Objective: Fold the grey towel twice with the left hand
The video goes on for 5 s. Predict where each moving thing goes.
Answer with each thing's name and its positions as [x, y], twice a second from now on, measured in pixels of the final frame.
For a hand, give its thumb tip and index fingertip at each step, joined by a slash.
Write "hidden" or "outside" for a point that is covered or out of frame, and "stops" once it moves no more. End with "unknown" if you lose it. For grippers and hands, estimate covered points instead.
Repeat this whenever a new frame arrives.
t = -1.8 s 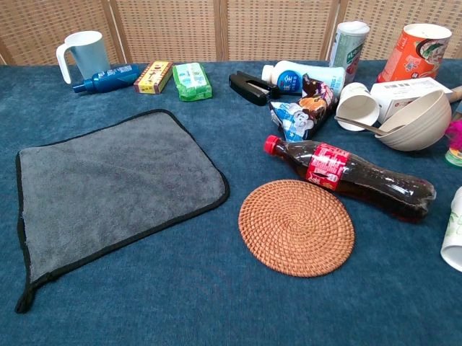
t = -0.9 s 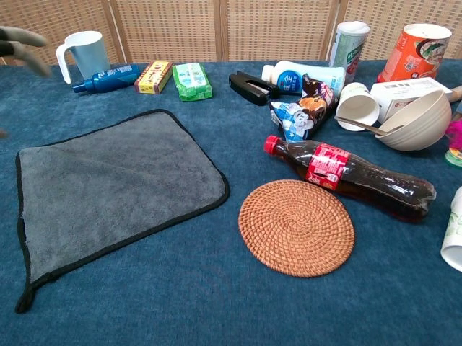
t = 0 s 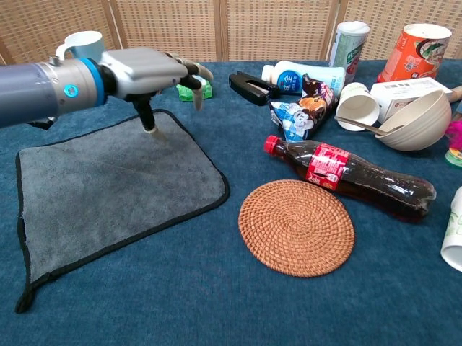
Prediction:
grey and blue towel: [107, 187] [107, 187] [107, 187] [107, 187] [106, 187] [105, 187] [102, 189] [95, 193] [86, 197] [80, 199] [75, 201]
left robot hand: [164, 140]/[198, 109] [180, 153]/[211, 128] [186, 155]/[207, 137] [186, 152]/[202, 138] [186, 150]/[191, 139] [174, 148]/[176, 138] [159, 146]/[158, 137] [132, 151]/[131, 141] [99, 161]/[98, 151] [65, 174]/[64, 165] [39, 190]/[39, 181]

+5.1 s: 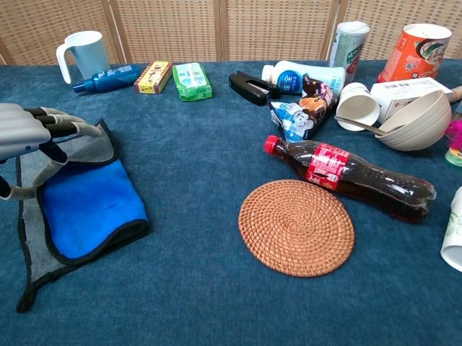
left robot hand: [35, 193]/[35, 184] [29, 204]/[21, 195] [25, 204]/[22, 194] [26, 200]/[64, 177] [28, 196]/[50, 180] [40, 189]/[75, 169] [50, 190]/[77, 176] [51, 193]/[58, 185] [45, 199]/[44, 191] [32, 201]/[28, 195] [16, 205]/[11, 199]

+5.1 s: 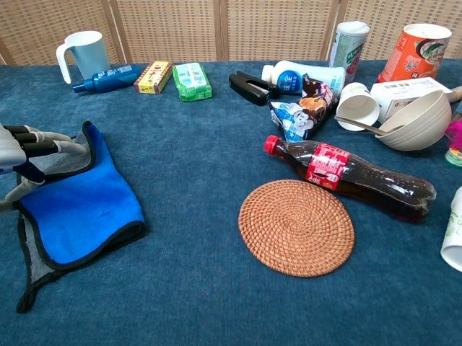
left robot hand: [13, 205]/[7, 200] [7, 201]/[1, 195] [7, 192]/[9, 188] [12, 174]/[36, 161] [70, 141]/[97, 126] [95, 142]/[122, 129] [97, 152]/[107, 147] [94, 155]/[91, 150] [80, 154]/[74, 148] [57, 151]/[46, 146] [35, 144]/[32, 134]

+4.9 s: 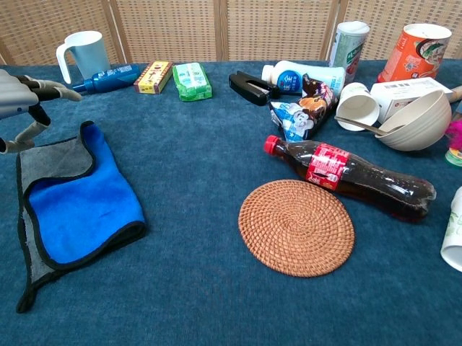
left robot hand: [33, 144]/[18, 141] [43, 145]/[89, 110] [71, 155]/[120, 117] [86, 154]/[106, 142] [91, 151]/[99, 146] [76, 154]/[82, 151] [31, 149]/[36, 143] [10, 152]/[18, 144] [1, 154]/[36, 133] [9, 159]/[28, 153] [32, 174]/[61, 164]

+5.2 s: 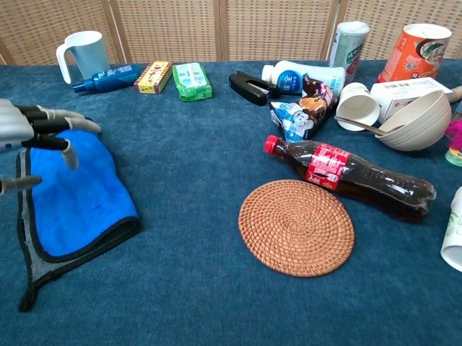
left robot hand: [41, 180]/[74, 168] [31, 228]/[74, 211] [30, 250]/[79, 227] [34, 259]/[82, 238] [38, 259]/[78, 241] [45, 259]/[66, 247] [48, 255]/[48, 249] [45, 255]/[42, 251] [40, 258]/[36, 254] [33, 253]/[28, 249] [29, 251]/[41, 240]

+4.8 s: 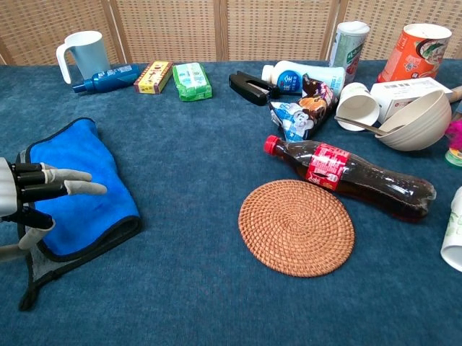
left robot hand: [27, 249]/[22, 247] [31, 253]/[69, 230] [32, 252]/[110, 196] [45, 247]/[115, 197] [54, 247]/[100, 218] [60, 246]/[91, 227] [61, 245]/[79, 232] [57, 248]/[67, 238] [41, 255]/[50, 246] [32, 259]/[40, 251] [27, 262]/[36, 254]

